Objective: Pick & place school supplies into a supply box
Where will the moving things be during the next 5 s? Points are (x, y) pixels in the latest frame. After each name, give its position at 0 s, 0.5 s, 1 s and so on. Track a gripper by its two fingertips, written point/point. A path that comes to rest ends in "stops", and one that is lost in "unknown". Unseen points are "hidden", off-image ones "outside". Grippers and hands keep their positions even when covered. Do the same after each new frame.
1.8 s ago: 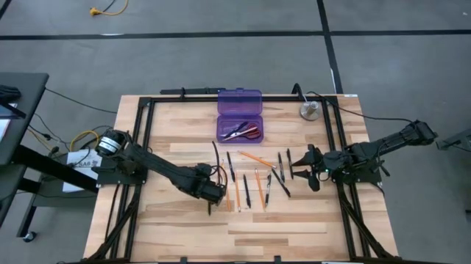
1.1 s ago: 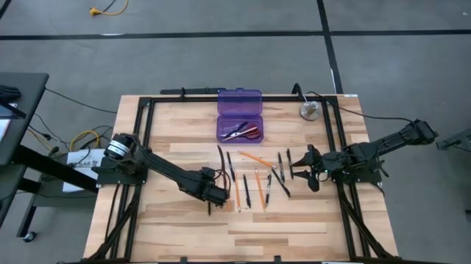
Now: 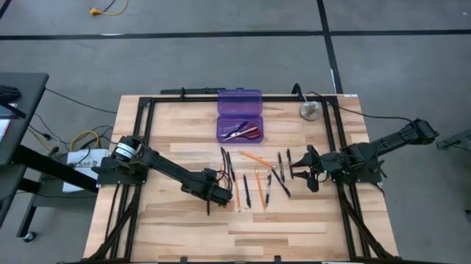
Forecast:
black pen: (209, 199) (207, 199) (201, 190) (208, 166) (225, 136) (233, 123) stops
robot's left gripper: (204, 191)/(209, 193) (206, 192)/(207, 193) (202, 183)/(203, 183) (210, 161)/(211, 162) (234, 129)/(235, 130) (240, 123)/(241, 124) (241, 123)/(242, 127) (245, 124)/(247, 128) (248, 144)/(248, 150) (230, 159)/(230, 164) (226, 166)/(225, 171)
robot's right gripper: (291, 174)/(292, 167) (291, 174)/(291, 167) (291, 174)/(291, 167) (291, 174)/(291, 167) (291, 174)/(292, 167) (291, 174)/(292, 167) (291, 174)/(292, 167) (291, 171)/(292, 164) (290, 164)/(292, 158) (289, 159)/(292, 154) (286, 153)/(289, 150)

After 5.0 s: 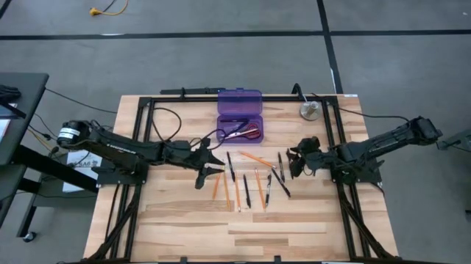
robot's left gripper: (226, 166)/(225, 171) (225, 168)/(225, 173) (225, 170)/(225, 175) (214, 157)/(215, 162) (199, 157)/(199, 163) stops
robot's right gripper: (286, 153)/(289, 150) (281, 162)/(284, 158) (286, 161)/(292, 155) (285, 160)/(291, 155) (289, 160)/(295, 156) (287, 159)/(294, 155) (290, 163)/(296, 158) (291, 162)/(295, 160) (290, 157)/(291, 157) (271, 133)/(271, 133) (244, 126)/(244, 125)

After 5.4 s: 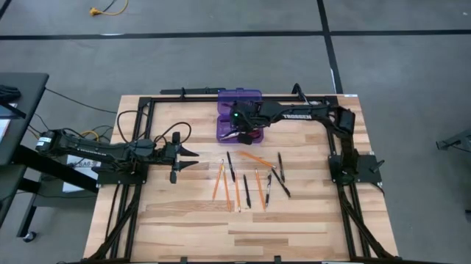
black pen: (281, 167) (281, 167) (281, 167) (281, 167) (281, 167) (281, 167) (281, 167) (282, 167) (282, 160) (267, 137) (252, 122)
robot's left gripper: (199, 156)/(199, 161) (199, 156)/(199, 161) (198, 145)/(199, 150) (199, 147)/(199, 152) (199, 147)/(199, 153) (199, 148)/(199, 153) stops
robot's right gripper: (242, 126)/(243, 123) (252, 126)/(254, 123) (275, 150)/(278, 148) (281, 161)/(284, 159) (280, 159)/(284, 157) (277, 159)/(282, 155) (278, 160)/(284, 157) (279, 161)/(284, 159) (282, 158)/(282, 157) (264, 126)/(265, 126) (238, 122)/(238, 121)

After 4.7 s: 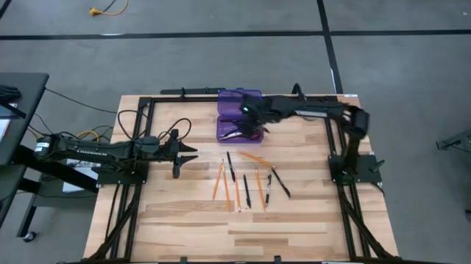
black pen: (257, 124) (249, 121) hidden (246, 121) stops
robot's left gripper: (198, 151)/(199, 156) (198, 151)/(199, 157) (198, 154)/(198, 160) (205, 157)/(204, 163) (222, 158)/(220, 163) (231, 159)/(228, 162) (233, 159)/(229, 162) (234, 161)/(230, 164) stops
robot's right gripper: (250, 119)/(250, 119) (238, 125)/(240, 120) (257, 133)/(261, 126) (282, 155)/(286, 149) (286, 168)/(289, 162) (288, 177)/(290, 170) (288, 180)/(289, 173) stops

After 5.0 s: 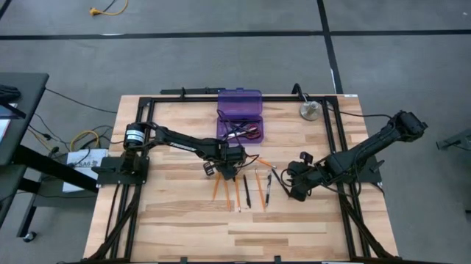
black pen: (231, 166) (230, 166) (230, 166) (229, 165) (227, 164) hidden hidden (230, 119) (233, 122) stops
robot's left gripper: (232, 164)/(228, 166) (230, 164)/(229, 164) (230, 163)/(229, 163) (230, 161)/(229, 161) (223, 163)/(223, 163) (234, 142)/(233, 143) (236, 117)/(236, 118) (237, 119)/(237, 120) (237, 128)/(237, 129) (239, 127)/(238, 131) (240, 131)/(239, 136)

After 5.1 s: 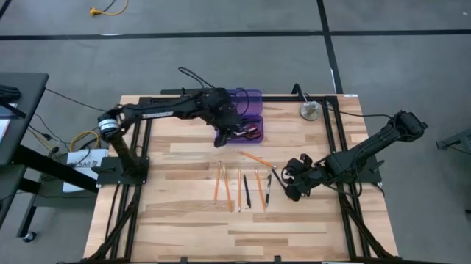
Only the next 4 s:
robot's left gripper: (240, 133)/(239, 138) (228, 147)/(226, 152) (202, 154)/(201, 160) (196, 160)/(195, 166) (196, 164)/(194, 170) stops
robot's right gripper: (283, 180)/(285, 175) (283, 182)/(286, 177) (280, 175)/(283, 171) (276, 180)/(279, 176) (271, 187)/(274, 183) (271, 188)/(274, 183) (279, 185)/(282, 180) stops

